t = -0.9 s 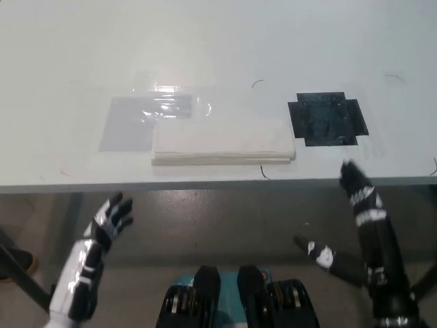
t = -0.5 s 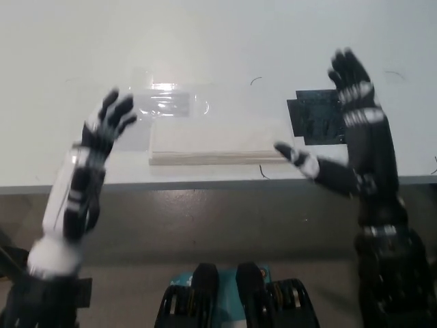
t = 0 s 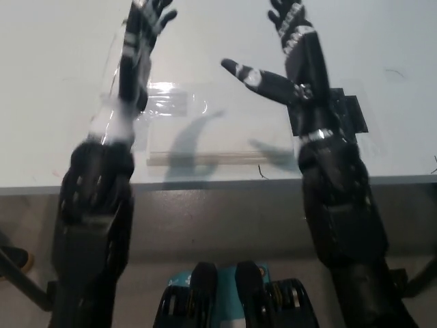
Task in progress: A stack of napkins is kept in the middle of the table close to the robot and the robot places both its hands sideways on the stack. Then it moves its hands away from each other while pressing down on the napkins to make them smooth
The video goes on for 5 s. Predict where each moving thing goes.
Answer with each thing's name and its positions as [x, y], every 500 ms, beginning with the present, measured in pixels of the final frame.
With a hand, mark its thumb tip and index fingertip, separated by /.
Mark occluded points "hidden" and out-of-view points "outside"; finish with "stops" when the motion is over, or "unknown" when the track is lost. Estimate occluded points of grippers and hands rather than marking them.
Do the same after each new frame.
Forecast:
stack of white napkins: [223, 141] [223, 141] [223, 141] [223, 141] [223, 141] [223, 141] [227, 141] [244, 137] [257, 131] [254, 133] [254, 133]
left robot hand: [135, 4]/[157, 0] [163, 0]/[184, 0] [184, 15]/[205, 23] [197, 30]/[216, 42] [194, 53]/[208, 68] [195, 64]/[204, 75] [186, 65]/[197, 76] [139, 66]/[151, 76] [55, 74]/[73, 77] [74, 115]/[94, 108] [87, 191]/[112, 169]
right robot hand: [223, 62]/[291, 0] [210, 55]/[262, 5] [223, 39]/[267, 12] [229, 49]/[260, 28] [219, 90]/[238, 61] [208, 98]/[242, 81] [222, 98]/[255, 81] [263, 90]/[298, 74] [298, 86]/[332, 71] [345, 113]/[382, 64] [351, 180]/[406, 126]

